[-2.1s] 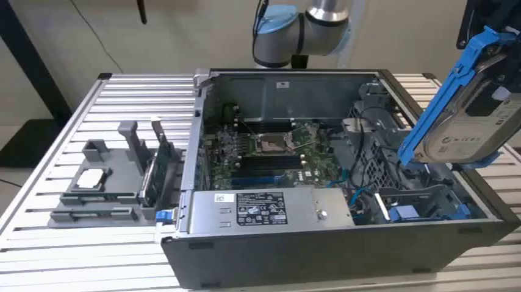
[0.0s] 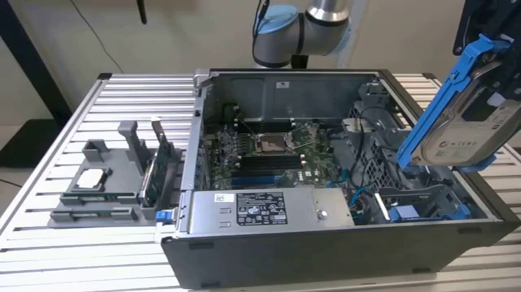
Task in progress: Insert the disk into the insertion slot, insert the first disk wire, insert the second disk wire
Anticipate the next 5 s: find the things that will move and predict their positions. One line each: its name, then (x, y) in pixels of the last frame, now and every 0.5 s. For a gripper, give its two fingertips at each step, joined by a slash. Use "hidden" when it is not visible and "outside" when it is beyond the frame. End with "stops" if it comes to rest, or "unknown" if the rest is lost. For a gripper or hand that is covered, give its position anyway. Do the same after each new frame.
hard disk in blue caddy: (475, 108) (474, 109) (473, 110) (472, 112) (471, 114) (470, 115) (470, 116) (469, 117) (469, 118) (467, 121) (464, 126)
gripper: (457, 104)/(471, 118) (456, 105)/(470, 118) (455, 107)/(469, 120) (454, 109)/(468, 122) (453, 110)/(467, 123) (452, 111)/(466, 124) (452, 112)/(465, 125) (451, 112)/(465, 126) (451, 113)/(464, 127) (449, 116)/(462, 130) (446, 121)/(458, 134)

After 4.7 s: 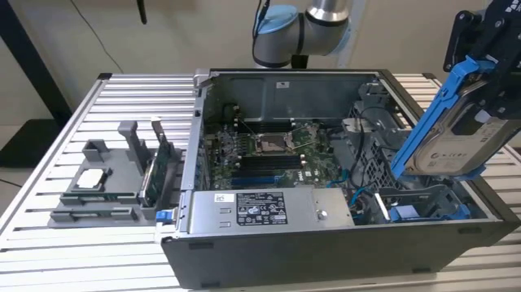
hard disk in blue caddy: (466, 122) (463, 128) (459, 134) (455, 140) (452, 146) (448, 151) (446, 154) (445, 157) (442, 160) (440, 164) (437, 169)
gripper: (448, 118)/(461, 131) (444, 123)/(457, 137) (441, 129)/(453, 142) (438, 134)/(449, 148) (435, 140)/(447, 154) (433, 145)/(444, 159) (432, 149)/(443, 162) (431, 151)/(442, 164) (429, 154)/(440, 167) (427, 158)/(436, 171) (423, 162)/(433, 176)

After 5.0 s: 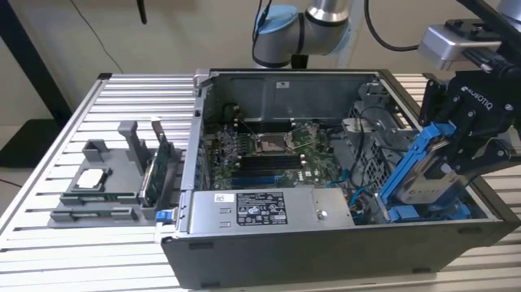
hard disk in blue caddy: (437, 169) (434, 172) (433, 174) (432, 175) (426, 186) (409, 214) stops
gripper: (423, 162)/(433, 176) (420, 167)/(429, 180) (419, 169)/(428, 182) (419, 169)/(428, 182) (418, 168)/(428, 183) (418, 165)/(430, 184) (419, 163)/(432, 181) (421, 161)/(434, 179) (420, 159)/(433, 177) (418, 155)/(430, 173) (415, 151)/(427, 169)

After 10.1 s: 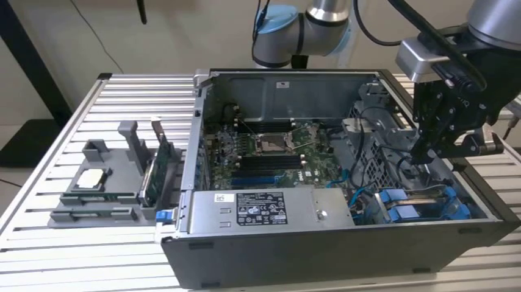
gripper: (419, 155)/(422, 160) (418, 156)/(422, 161) (418, 158)/(421, 163) (419, 159)/(422, 165) (419, 161)/(423, 167) (419, 163)/(423, 168) (419, 164)/(423, 169) (419, 164)/(423, 169) (420, 165)/(423, 170) (422, 168)/(425, 174) (424, 172)/(427, 177)

